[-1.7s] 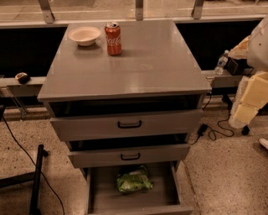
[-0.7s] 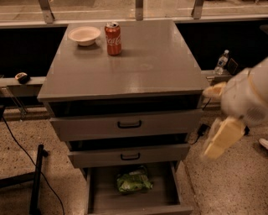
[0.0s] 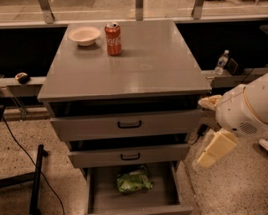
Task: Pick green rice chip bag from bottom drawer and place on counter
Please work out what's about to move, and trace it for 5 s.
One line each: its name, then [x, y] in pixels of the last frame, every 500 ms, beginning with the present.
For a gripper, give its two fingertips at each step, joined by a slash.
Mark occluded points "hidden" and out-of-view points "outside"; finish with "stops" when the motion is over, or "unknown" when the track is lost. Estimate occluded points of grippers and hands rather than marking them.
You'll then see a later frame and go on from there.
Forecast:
robot gripper: [199, 102]/[197, 166] [187, 115]/[182, 177] [175, 128]/[168, 188] [164, 142]/[156, 197] [159, 167]/[154, 213] [160, 160]/[153, 208] [165, 159]/[154, 203] [169, 162]/[156, 201] [169, 167]/[157, 205] [162, 165]/[149, 203] [154, 166]/[140, 201]

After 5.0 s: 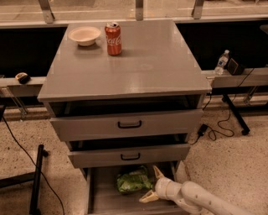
green rice chip bag: [134, 180] [134, 180] [131, 180] [128, 179] [129, 182] [132, 188] [135, 193] [150, 201] [152, 197] [156, 182] [160, 160]
robot gripper: [154, 166]/[140, 201] [147, 168]/[134, 202] [140, 170]/[130, 198] [134, 173]/[125, 192] [134, 177]/[128, 192] [138, 183]/[133, 196] [142, 188]/[139, 199] [158, 196]/[154, 208] [159, 194]/[156, 206] [161, 181]/[159, 194] [164, 158]/[162, 173]

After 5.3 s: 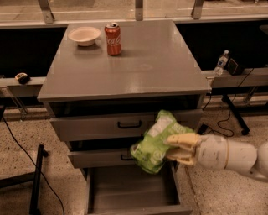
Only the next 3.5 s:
green rice chip bag: [162, 142] [169, 107] [166, 91] [131, 85] [123, 72] [127, 62] [135, 55] [144, 57]
robot gripper: [167, 140]/[165, 155] [178, 103]/[174, 119] [178, 87]/[171, 103] [138, 82]/[133, 95] [126, 69]/[121, 81] [128, 59]/[124, 71] [135, 52]/[132, 64] [146, 42]/[143, 58]

